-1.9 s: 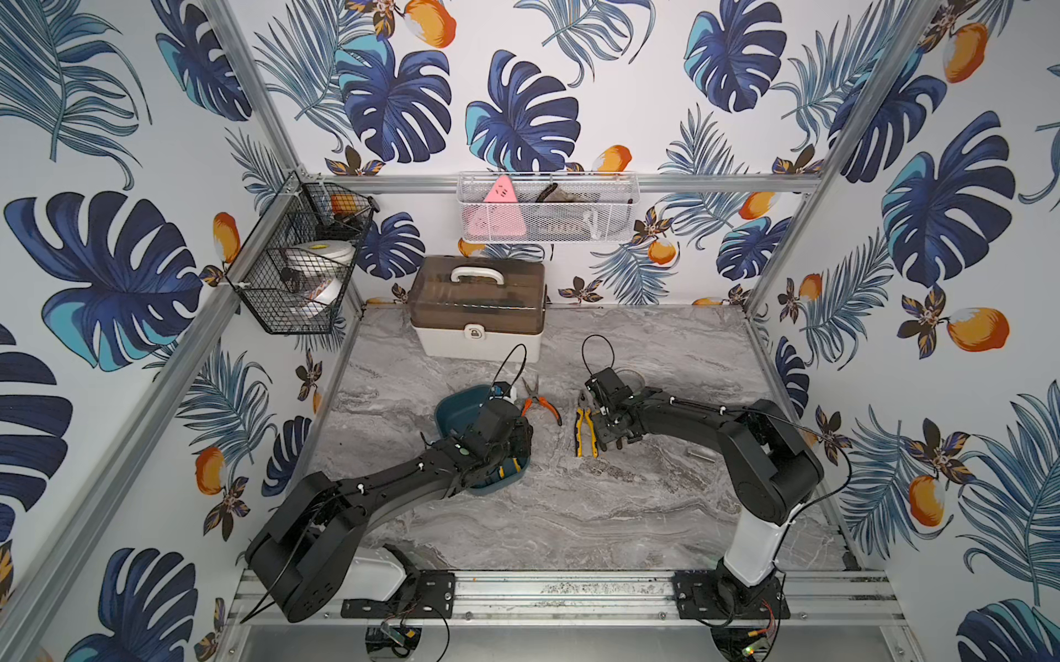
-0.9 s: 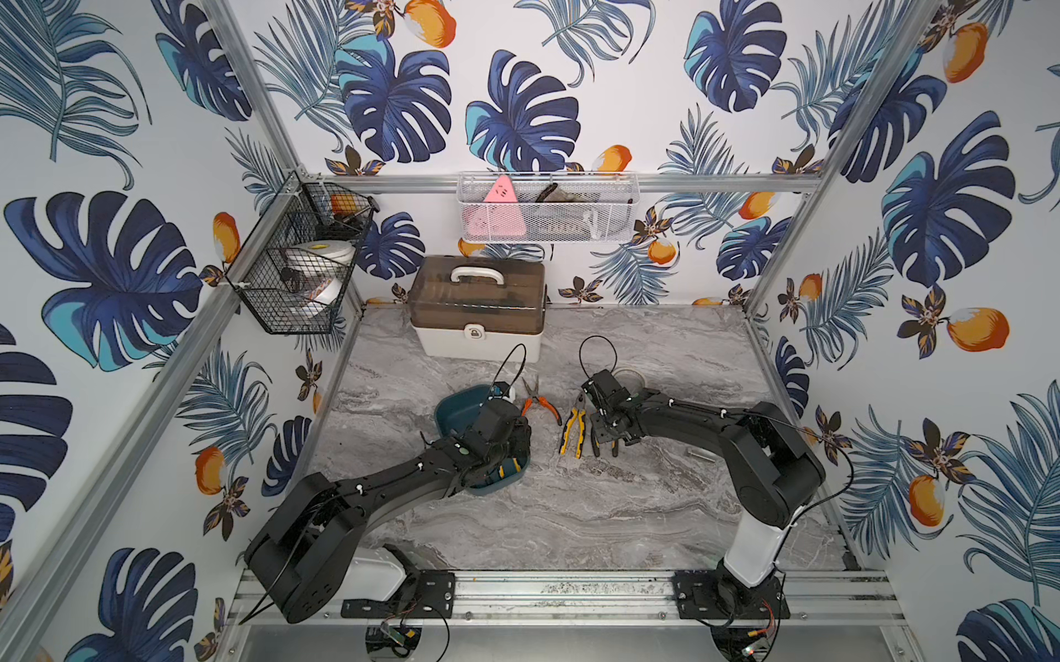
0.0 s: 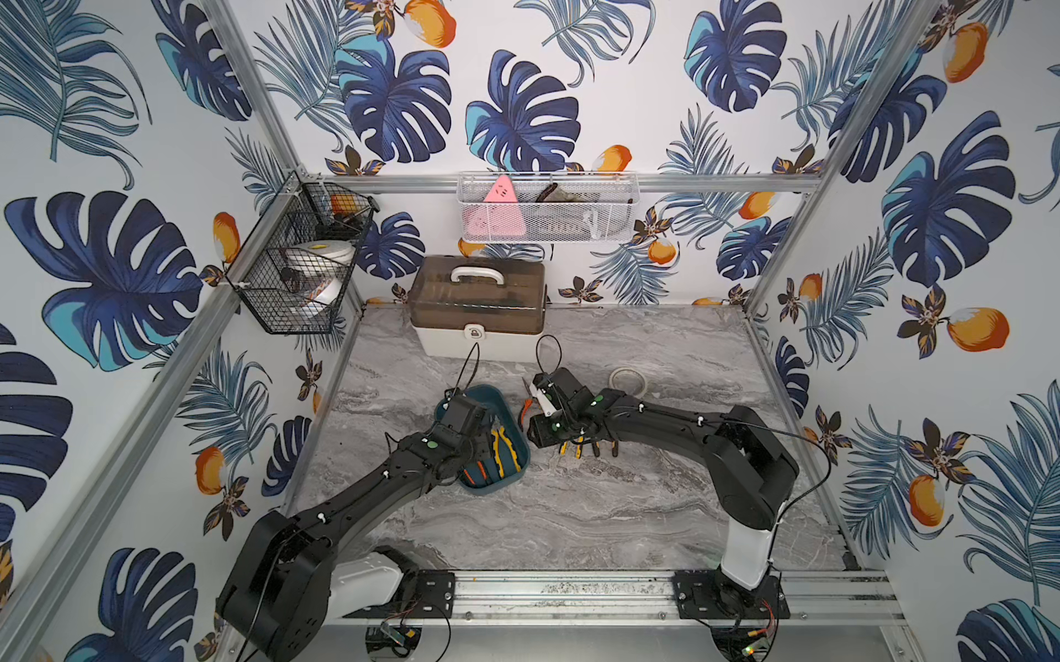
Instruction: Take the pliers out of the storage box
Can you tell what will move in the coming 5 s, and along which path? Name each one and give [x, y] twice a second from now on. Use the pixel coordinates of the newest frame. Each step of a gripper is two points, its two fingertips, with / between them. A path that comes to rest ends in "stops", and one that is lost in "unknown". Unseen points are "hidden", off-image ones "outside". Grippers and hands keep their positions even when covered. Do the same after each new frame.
teal storage box: [482, 439] [460, 447] stops
yellow and black pliers: [502, 447] [482, 458] stops
red-orange and black pliers: [472, 460] [451, 463] [448, 465] [444, 467] [442, 467] [442, 467] [442, 467] [442, 467] [442, 467] [442, 467] [452, 467]
left gripper: [472, 444]/[489, 452] [464, 429]/[482, 435] [523, 415]/[533, 420] [520, 410]/[528, 414] [523, 416]/[533, 420] [529, 415]/[538, 423] [514, 412]/[528, 418] [473, 442]/[492, 447] [461, 455]/[481, 460] [467, 455]/[482, 458] [477, 453]/[489, 457]
right gripper: [528, 427]/[535, 444] [513, 442]/[523, 457] [557, 398]/[563, 410] [545, 396]/[553, 405] [543, 403]/[551, 413] [541, 405]/[548, 418] [552, 406]/[561, 422] [581, 425]/[589, 447] [593, 427]/[600, 451] stops

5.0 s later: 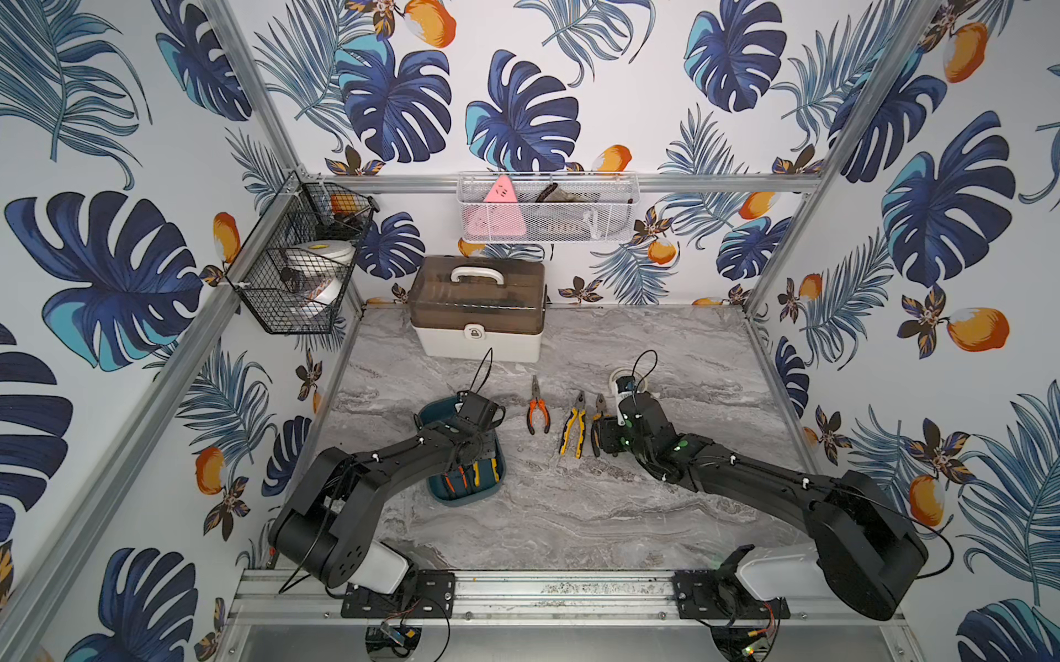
yellow and black pliers: [480, 457] [489, 453] [492, 452] [494, 441] [509, 436] [529, 440] [539, 448] [543, 447] [576, 428] [641, 434] [636, 435]
left gripper: [477, 453]/[489, 457] [485, 455]/[495, 457] [488, 458]/[498, 458] [490, 446]/[500, 447] [502, 441]/[511, 445] [520, 447]/[529, 452] [531, 453]/[539, 458] [532, 452]/[541, 460] [538, 435]/[548, 448] [537, 449]/[547, 462] [537, 455]/[547, 468]
right gripper: [598, 424]/[605, 450] [598, 424]/[605, 450] [599, 424]/[606, 450] [600, 424]/[606, 450] [574, 426]/[584, 445] [538, 432]/[548, 445] [538, 432]/[545, 444] [540, 432]/[546, 440] [572, 413]/[578, 422] [636, 424]/[641, 430] [629, 427]/[636, 434]

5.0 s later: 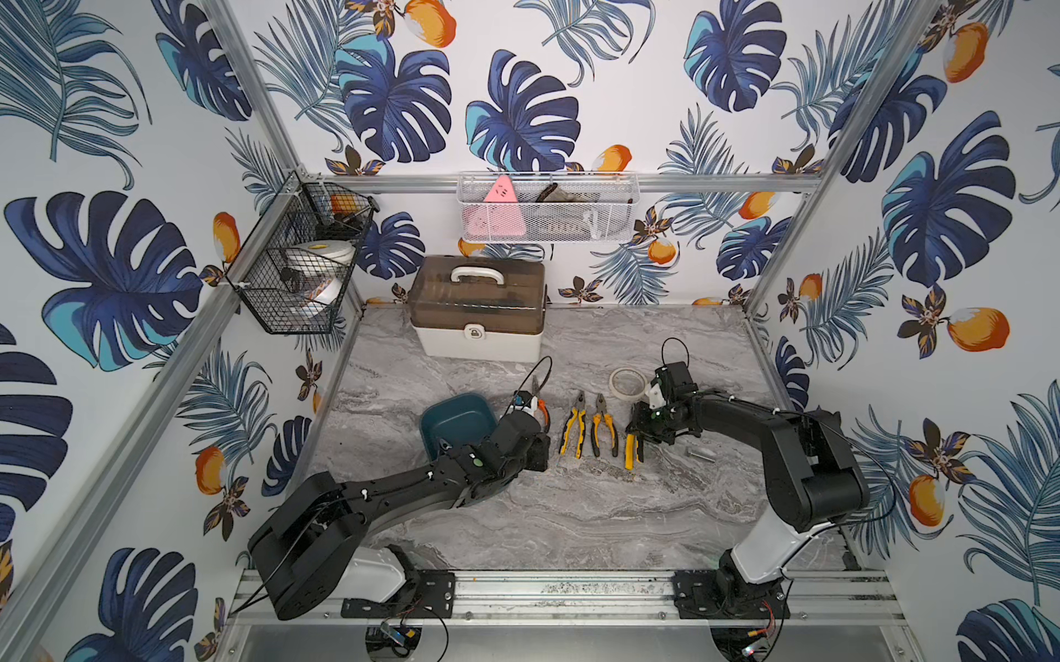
yellow and black pliers: [636, 435] [621, 415] [629, 423] stops
left gripper: [537, 455]/[547, 468] [537, 455]/[547, 468] [538, 455]/[548, 468] [538, 455]/[548, 468] [538, 455]/[548, 468] [537, 455]/[547, 468] [536, 453]/[546, 466] [529, 450]/[540, 464] [494, 441]/[509, 453] [473, 457]/[487, 464] [475, 455]/[486, 461]
right gripper: [629, 427]/[636, 434] [618, 405]/[624, 412] [622, 415]/[631, 421] [615, 412]/[625, 420] [616, 411]/[629, 422] [620, 411]/[634, 423] [615, 408]/[627, 421] [605, 417]/[612, 436] [600, 429]/[607, 454] stops

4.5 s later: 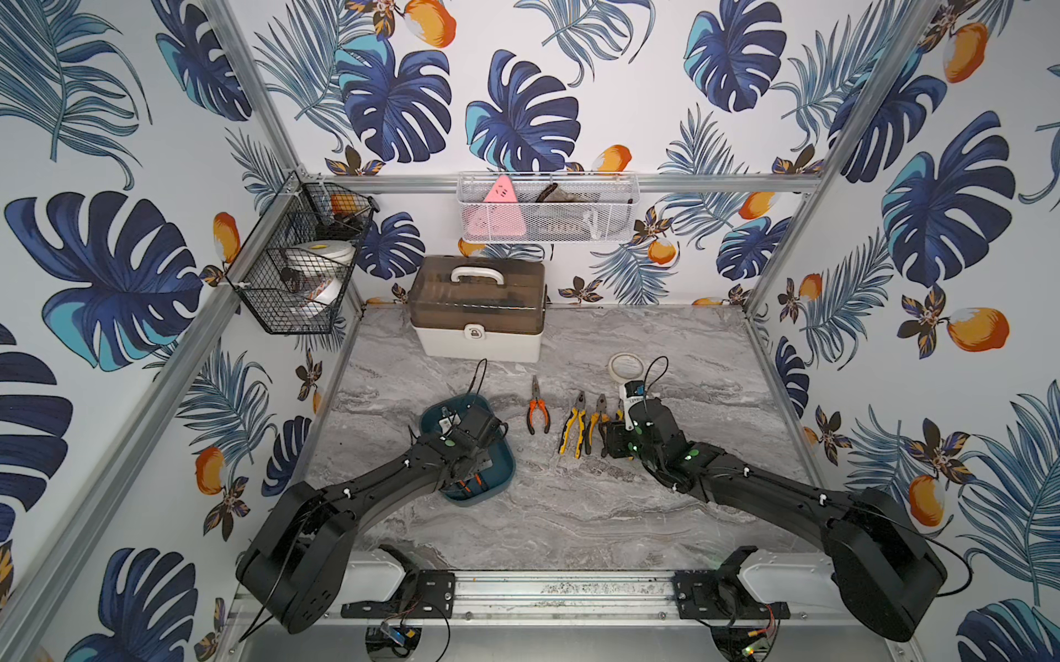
red-orange and black pliers: [465, 467] hidden hidden hidden [535, 435] [543, 437] [593, 419] [631, 417] [645, 424] stops
left gripper: [472, 458]/[485, 465] [475, 455]/[486, 460] [478, 452]/[487, 455] [505, 449]/[512, 453] [533, 450]/[540, 455] [538, 450]/[545, 455] [549, 438]/[556, 449] [549, 436]/[558, 450] [538, 453]/[548, 466] stops
right gripper: [601, 429]/[608, 455] [599, 427]/[606, 454] [597, 426]/[605, 452] [573, 427]/[585, 445] [538, 432]/[552, 447] [543, 434]/[550, 444] [595, 418]/[601, 428] [634, 411]/[638, 420] [644, 412]/[652, 419] stops

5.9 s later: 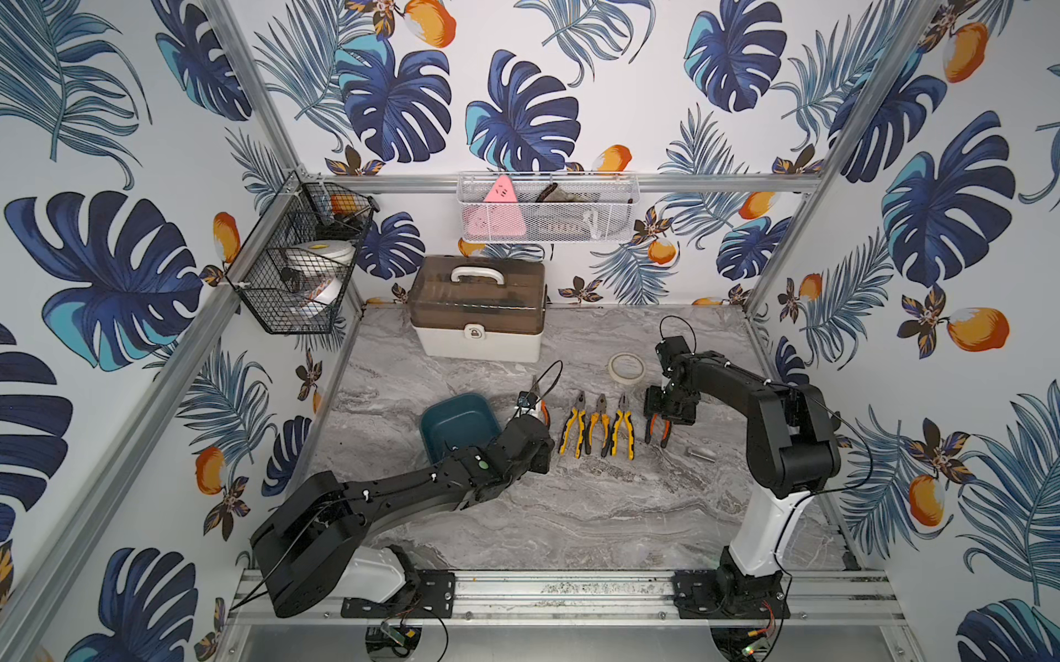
left gripper: [538, 457]/[548, 470] [538, 457]/[548, 470] [538, 457]/[548, 470] [538, 457]/[548, 470] [532, 453]/[543, 467] [515, 439]/[536, 454] [487, 425]/[529, 441] [452, 418]/[513, 435] [420, 405]/[475, 419] [409, 401]/[462, 410] [410, 401]/[465, 408]
right gripper: [649, 412]/[666, 417] [640, 417]/[658, 422] [635, 420]/[654, 426] [632, 415]/[653, 423] [619, 402]/[636, 416] [617, 401]/[631, 420] [639, 409]/[655, 428] [656, 412]/[678, 430] [657, 404]/[680, 421] stops

